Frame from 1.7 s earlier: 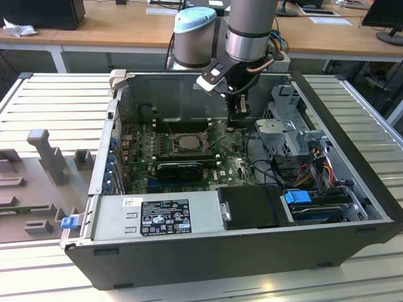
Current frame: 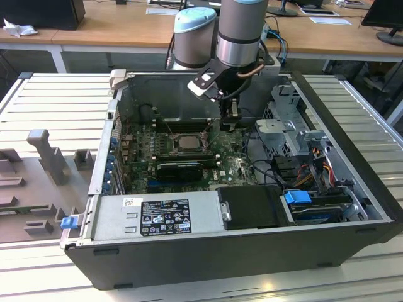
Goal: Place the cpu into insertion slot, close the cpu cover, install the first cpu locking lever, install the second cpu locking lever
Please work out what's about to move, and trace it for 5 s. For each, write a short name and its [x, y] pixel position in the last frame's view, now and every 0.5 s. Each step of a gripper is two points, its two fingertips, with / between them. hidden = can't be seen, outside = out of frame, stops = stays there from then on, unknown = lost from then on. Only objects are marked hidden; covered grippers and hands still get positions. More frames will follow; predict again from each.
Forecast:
metal cpu cover: [210, 134] [208, 133] [207, 133] [205, 133] [203, 133] [196, 137] [191, 141] stops
gripper: [224, 130]/[224, 130] [221, 130]/[221, 130] [219, 130]/[219, 130] [216, 131]/[216, 130] [212, 131]/[212, 130] [205, 131]/[205, 131] [199, 135]/[199, 135] [196, 135]/[196, 135] [191, 136]/[191, 135] [186, 134]/[186, 134] [186, 129]/[186, 129]

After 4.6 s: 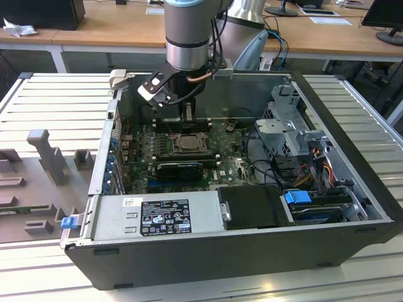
gripper: [186, 133]/[186, 133] [186, 128]/[186, 128] [187, 121]/[187, 120] stops

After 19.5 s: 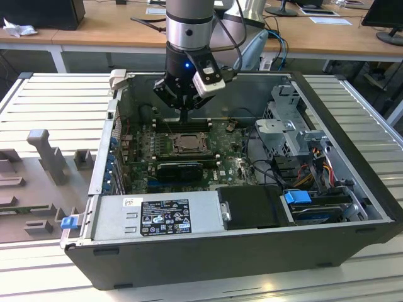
gripper: [184, 122]/[184, 122] [184, 122]/[184, 122] [184, 122]/[184, 122] [183, 123]/[183, 123] [174, 124]/[174, 124] [163, 124]/[162, 124] [158, 124]/[158, 124] [158, 122]/[157, 122] [157, 120]/[157, 120] stops

